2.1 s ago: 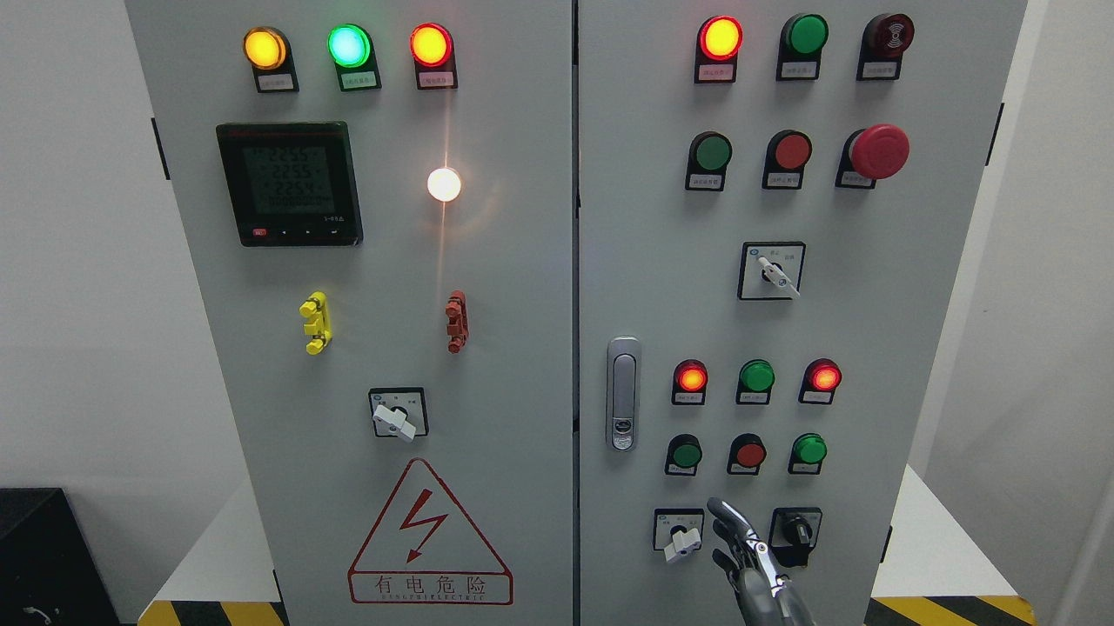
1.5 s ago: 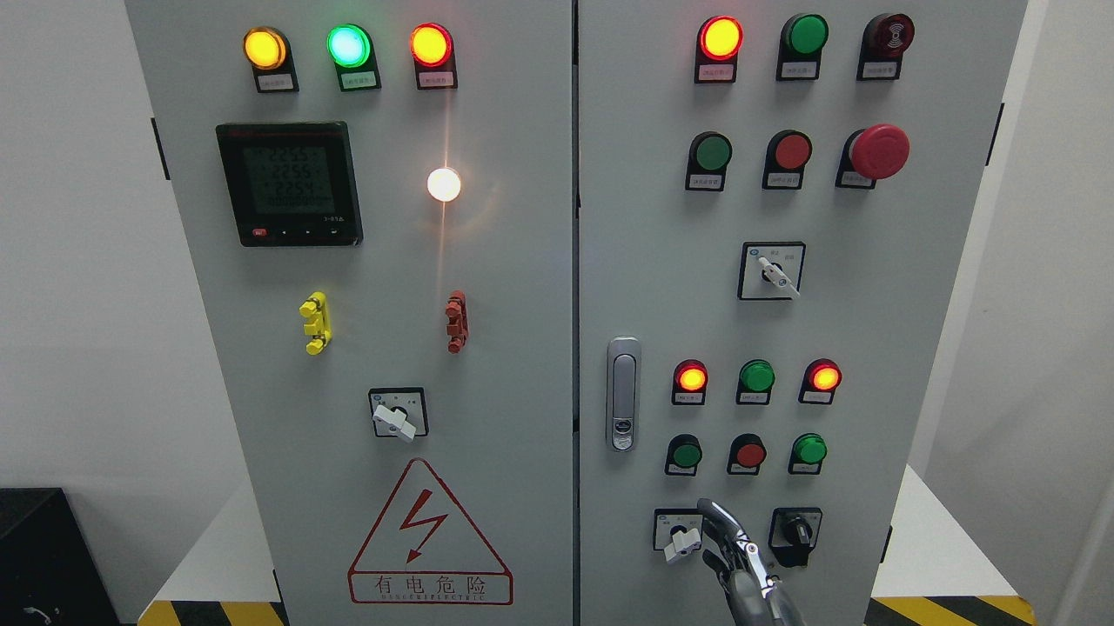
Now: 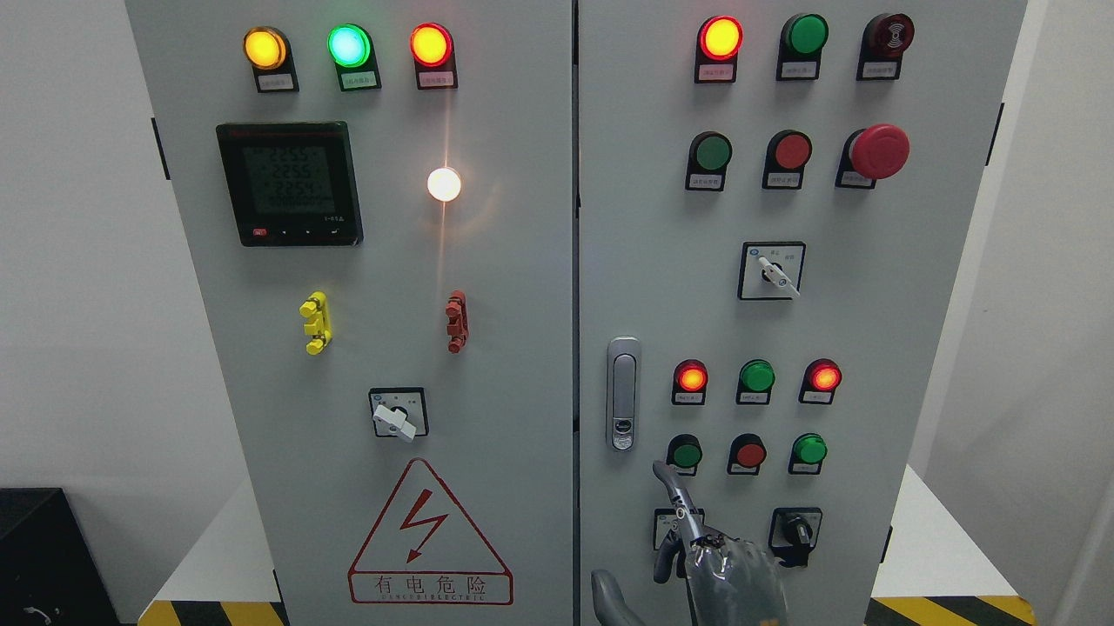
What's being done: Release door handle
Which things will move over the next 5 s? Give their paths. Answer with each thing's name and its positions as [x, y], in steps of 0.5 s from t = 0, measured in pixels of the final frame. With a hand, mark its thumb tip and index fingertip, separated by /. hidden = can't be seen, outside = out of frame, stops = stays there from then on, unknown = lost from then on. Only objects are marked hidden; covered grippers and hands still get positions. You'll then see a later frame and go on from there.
five-fingered robot hand: [601, 574]/[658, 466] [586, 560]/[638, 451] [571, 546]/[618, 437] [574, 536]/[620, 431] [576, 529]/[620, 426] stops

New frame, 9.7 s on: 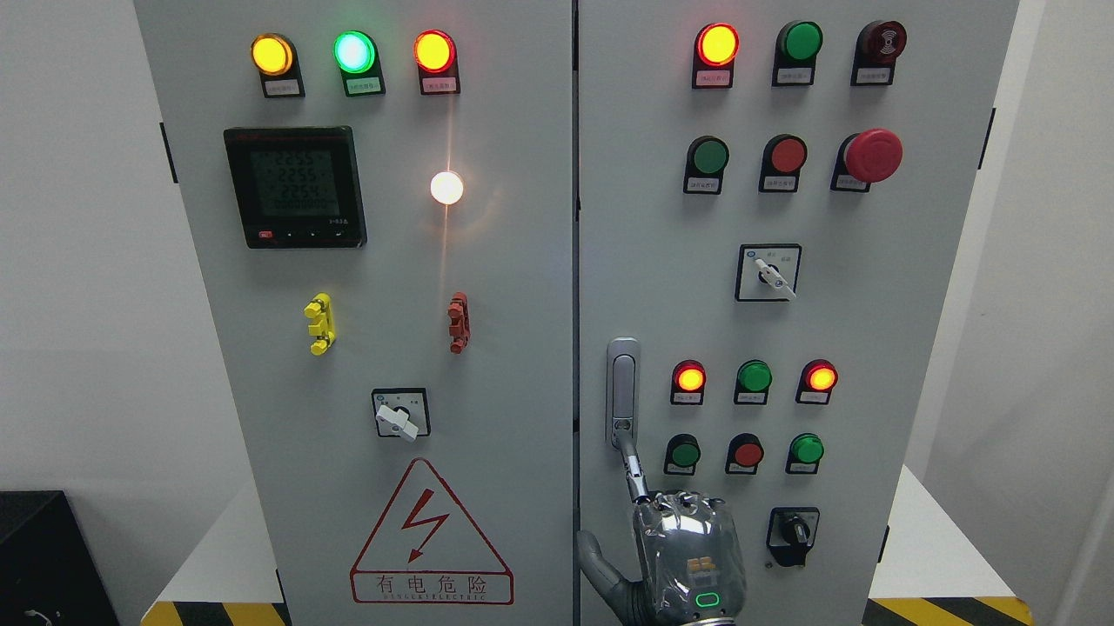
five-fingered robot hand: [583, 534]/[621, 431] [583, 536]/[621, 432] [584, 539]/[621, 435] [585, 541]/[621, 436] [585, 541]/[621, 436] [585, 541]/[621, 436] [585, 541]/[621, 436] [587, 532]/[624, 433] [588, 524]/[627, 430] [590, 520]/[629, 443] [595, 524]/[629, 488]

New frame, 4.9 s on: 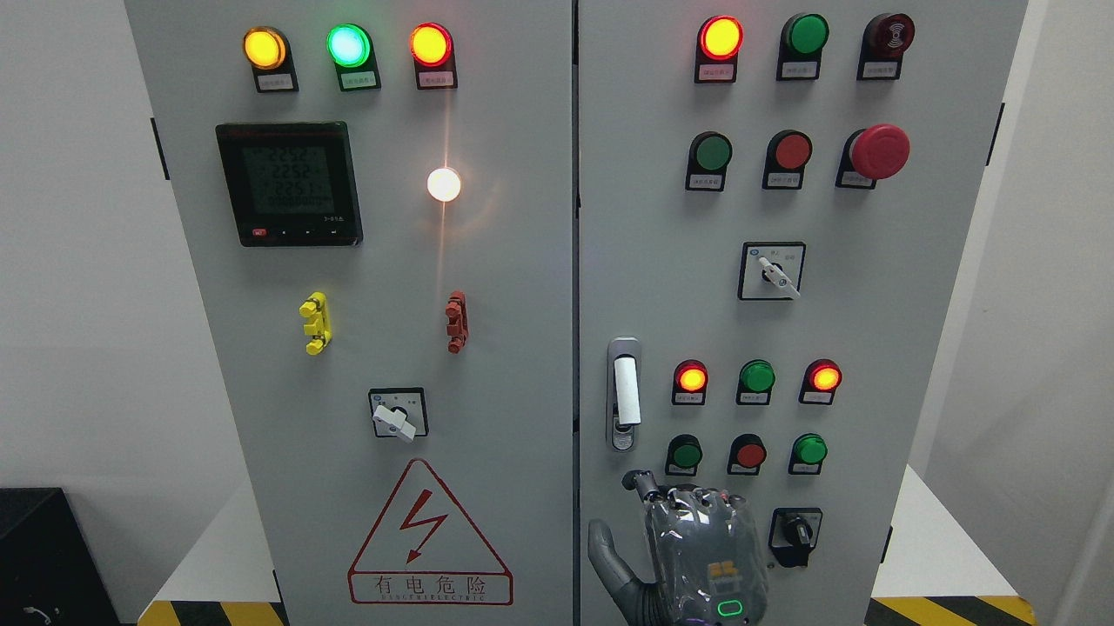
five-fingered robot hand: [595, 522]/[627, 480] [593, 534]/[638, 524] [590, 537]/[648, 555] [585, 504]/[651, 529] [586, 473]/[651, 494] [588, 442]/[651, 460] [589, 425]/[651, 442] [593, 421]/[652, 440] [600, 417]/[654, 440] stops

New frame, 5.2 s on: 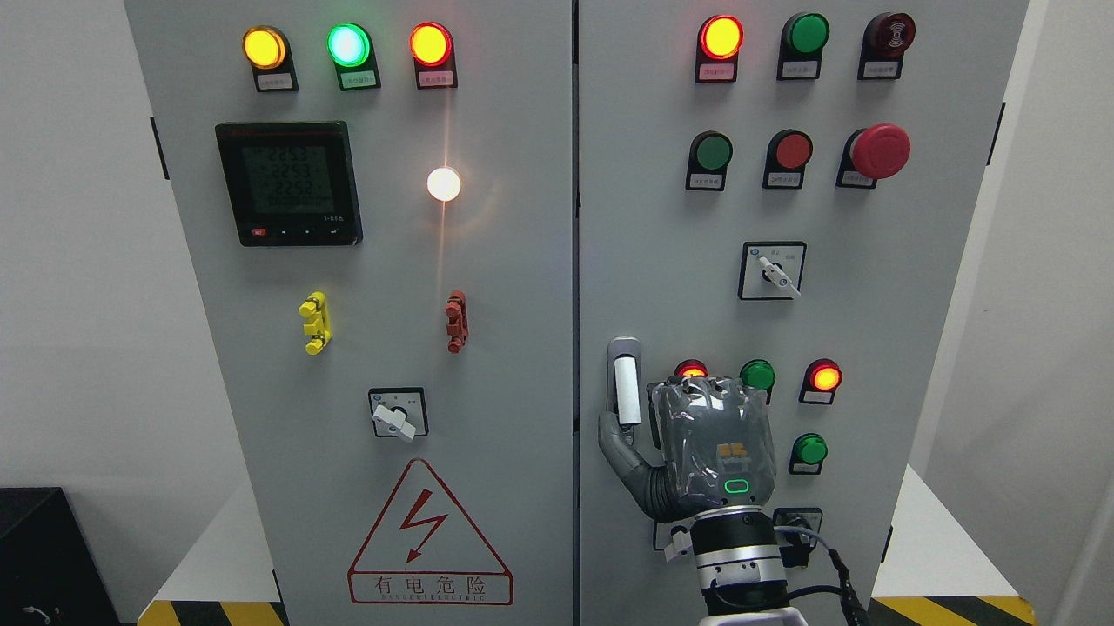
five-fingered robot hand: [607, 414]/[658, 440] [611, 413]/[660, 440] [614, 412]/[663, 440] [614, 412]/[665, 440] [617, 412]/[666, 440] [619, 412]/[667, 440] [622, 410]/[670, 440] [625, 409]/[672, 440] [629, 408]/[676, 440] stops

